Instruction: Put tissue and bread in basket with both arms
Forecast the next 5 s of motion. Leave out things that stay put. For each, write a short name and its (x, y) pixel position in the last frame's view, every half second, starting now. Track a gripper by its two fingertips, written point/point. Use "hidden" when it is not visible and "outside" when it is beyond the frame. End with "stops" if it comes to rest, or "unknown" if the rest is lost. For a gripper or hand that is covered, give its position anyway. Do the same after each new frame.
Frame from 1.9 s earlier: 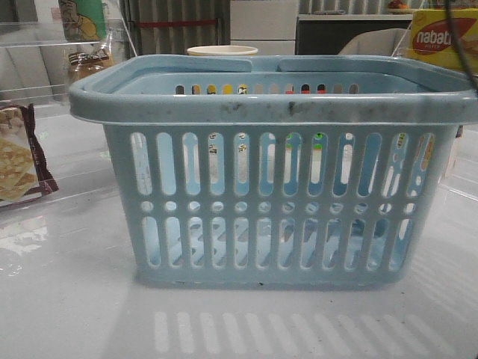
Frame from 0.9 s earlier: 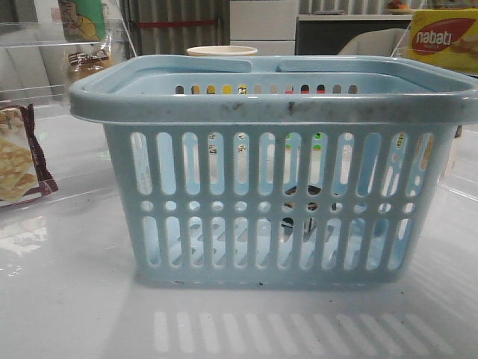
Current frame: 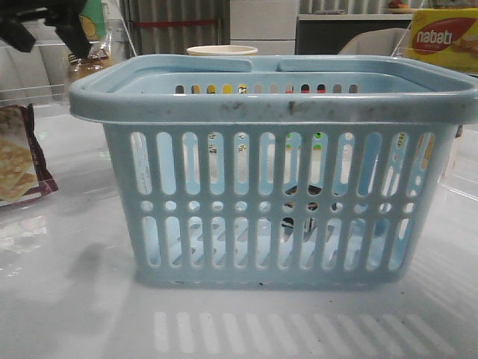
packaged bread: (90, 66) (91, 66) (101, 64) hidden hidden hidden (232, 209) stops
left gripper: (28, 50)/(84, 56) (69, 76)/(110, 69) (88, 73)/(111, 65) outside outside outside outside outside outside outside outside

